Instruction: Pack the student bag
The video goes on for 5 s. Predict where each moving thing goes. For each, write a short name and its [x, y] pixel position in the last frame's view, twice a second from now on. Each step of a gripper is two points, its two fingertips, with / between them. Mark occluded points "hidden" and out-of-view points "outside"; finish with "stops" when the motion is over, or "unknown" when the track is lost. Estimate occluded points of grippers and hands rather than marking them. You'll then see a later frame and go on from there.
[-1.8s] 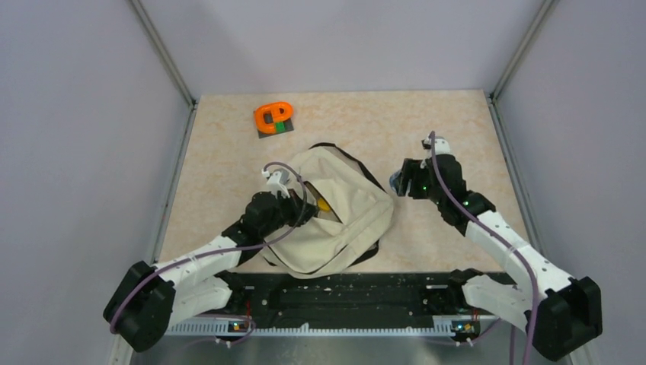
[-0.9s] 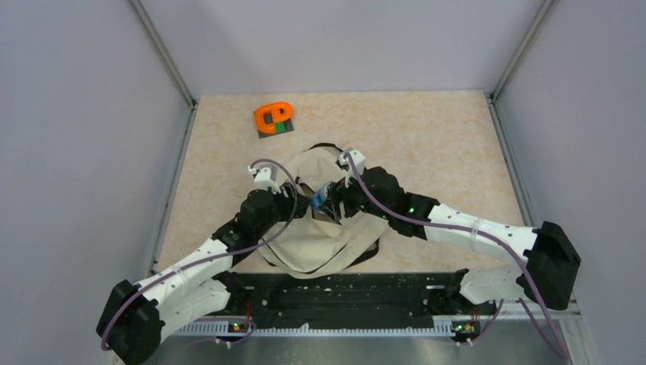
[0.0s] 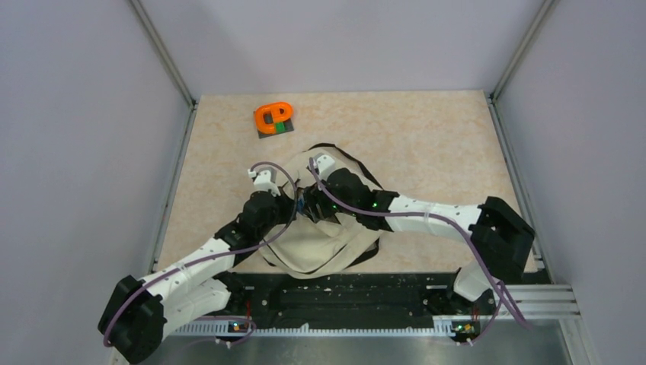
small blue patterned jar: [305, 205] hidden hidden hidden [323, 208] [324, 207] [326, 206] hidden [310, 207] stops
robot's left gripper: [299, 203]/[299, 203] [298, 204]/[298, 204] [301, 202]/[301, 202] [297, 203]/[297, 203] [300, 202]/[314, 207] [307, 203]/[327, 215] [312, 193]/[338, 205] [309, 201]/[327, 207] [294, 207]/[313, 210] stops
robot's right gripper: [303, 209]/[318, 197] [301, 200]/[317, 188] [310, 193]/[327, 184] [310, 205]/[330, 190] [325, 204]/[347, 190] [353, 200]/[378, 192] [355, 205]/[380, 197] [353, 205]/[377, 196] [327, 206]/[345, 191] [333, 208]/[352, 192] [342, 193]/[353, 185]

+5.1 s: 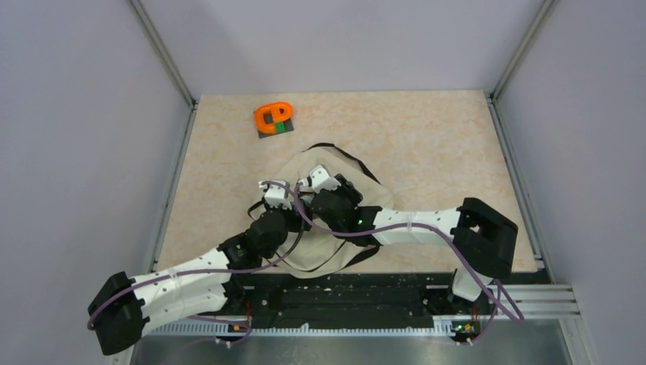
small blue patterned jar: [307, 205] [317, 206] [327, 202] [330, 197] [327, 200] [330, 199] [333, 197] [340, 196] [338, 204] [333, 209] [334, 210]
robot's left gripper: [293, 204]/[313, 206] [304, 202]/[323, 208] [318, 197]/[335, 204] [326, 191]/[343, 199] [316, 195]/[340, 204] [310, 207]/[330, 211] [322, 201]/[335, 203] [333, 188]/[342, 191] [306, 192]/[329, 200] [289, 195]/[311, 194] [286, 197]/[308, 193]
robot's right gripper: [340, 188]/[350, 182] [344, 180]/[345, 180] [344, 182]/[344, 182] [344, 181]/[344, 181] [343, 182]/[344, 182] [343, 182]/[343, 182] [341, 184]/[341, 183] [346, 182]/[346, 182] [339, 194]/[342, 193] [330, 201]/[348, 188] [339, 196]/[341, 195]

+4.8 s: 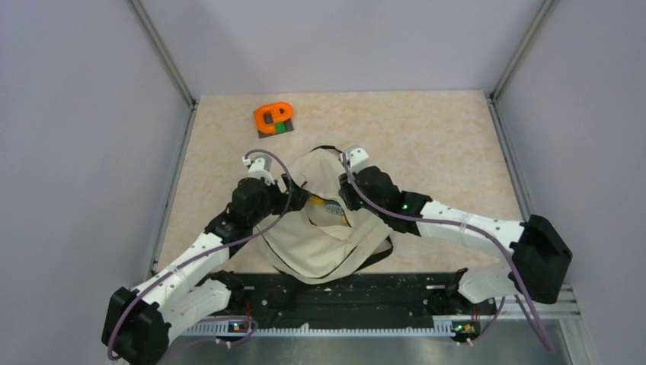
cream backpack with black straps: [326, 217] [326, 217] [326, 217] [327, 217] [328, 217] [328, 217] [327, 217] [332, 217] [344, 216] stops
robot's left gripper: [287, 196]/[309, 192] [284, 196]/[305, 191] [276, 194]/[296, 186] [272, 193]/[292, 185] [271, 193]/[291, 186] [266, 198]/[288, 192] [277, 197]/[290, 194] [292, 194]/[293, 194] [319, 169]/[320, 169] [315, 157]/[330, 156] [326, 191]/[344, 187]
robot's right gripper: [340, 191]/[344, 188] [336, 205]/[338, 203] [318, 181]/[335, 171] [297, 189]/[309, 178] [297, 187]/[302, 184] [305, 186]/[305, 185] [303, 174]/[304, 174] [318, 202]/[320, 201] [334, 209]/[343, 204] [353, 165]/[373, 159] [379, 182]/[400, 182]

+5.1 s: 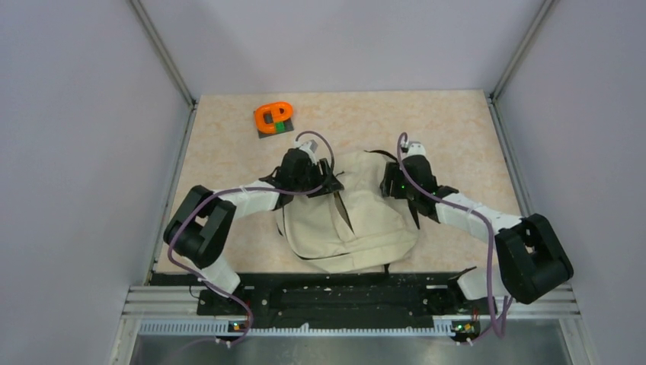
cream backpack with black straps: [348, 215] [337, 209] [334, 207] [336, 206] [337, 203] stops
robot's left gripper: [331, 190]/[343, 187] [349, 173]/[349, 173] [351, 174]/[353, 175] [346, 163]/[360, 173] [353, 182]/[364, 190] [351, 188]/[359, 193] [349, 188]/[356, 193] [331, 182]/[349, 190] [307, 192]/[329, 197] [321, 192]/[328, 194] [310, 186]/[329, 190]
robot's right gripper: [382, 186]/[398, 186] [375, 207]/[376, 207] [368, 203]/[385, 201] [377, 174]/[394, 178] [365, 167]/[375, 176] [359, 173]/[368, 184] [357, 171]/[359, 174] [356, 164]/[356, 164] [341, 168]/[342, 168] [331, 175]/[331, 175] [334, 166]/[334, 166]

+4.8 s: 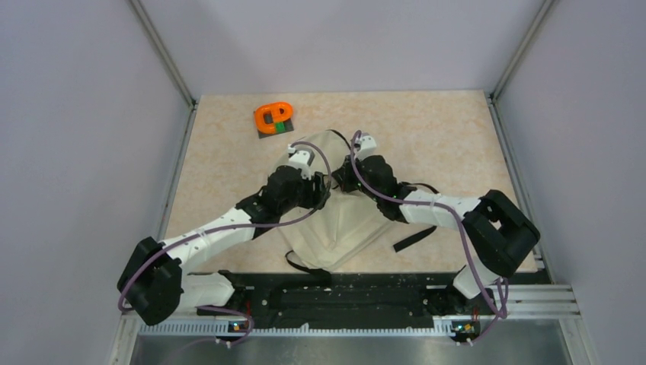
robot's left gripper: [312, 189]/[329, 193] [322, 177]/[341, 183] [336, 168]/[354, 174] [340, 164]/[353, 169] [344, 162]/[358, 168] [354, 163]/[359, 165] [355, 165]/[355, 165] [354, 165]/[354, 165] [354, 164]/[354, 164] [344, 172]/[344, 172] [342, 172]/[342, 172]
robot's right gripper: [332, 173]/[333, 173] [343, 162]/[344, 162] [347, 161]/[348, 161] [349, 159]/[350, 159] [354, 156]/[354, 156] [354, 158]/[354, 158] [368, 142]/[386, 145] [374, 167]/[388, 167] [376, 173]/[383, 173] [379, 172]/[379, 172] [386, 158]/[399, 159]

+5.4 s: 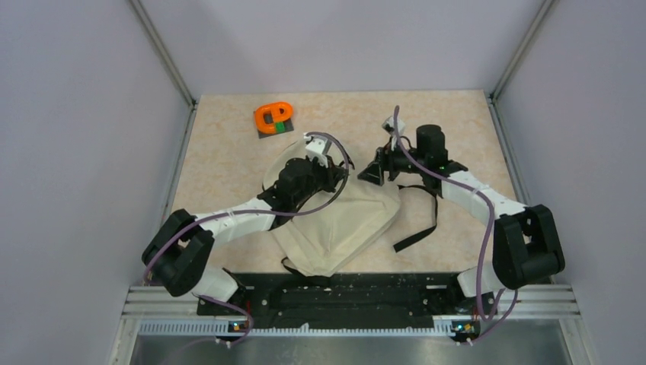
robot's left gripper: [344, 169]/[344, 169] [346, 169]/[346, 169] [347, 168]/[347, 168] [340, 171]/[340, 171] [339, 168]/[339, 168] [335, 168]/[335, 168] [336, 169]/[336, 169] [334, 174]/[334, 174] [330, 176]/[333, 178] [325, 165]/[342, 168] [322, 190]/[335, 191]
robot's right gripper: [359, 175]/[368, 166] [347, 190]/[358, 177] [354, 179]/[354, 178] [348, 180]/[350, 178] [346, 174]/[357, 173] [347, 162]/[359, 162] [333, 167]/[345, 167] [338, 168]/[338, 168] [337, 167]/[338, 167] [355, 156]/[370, 155] [355, 164]/[369, 162]

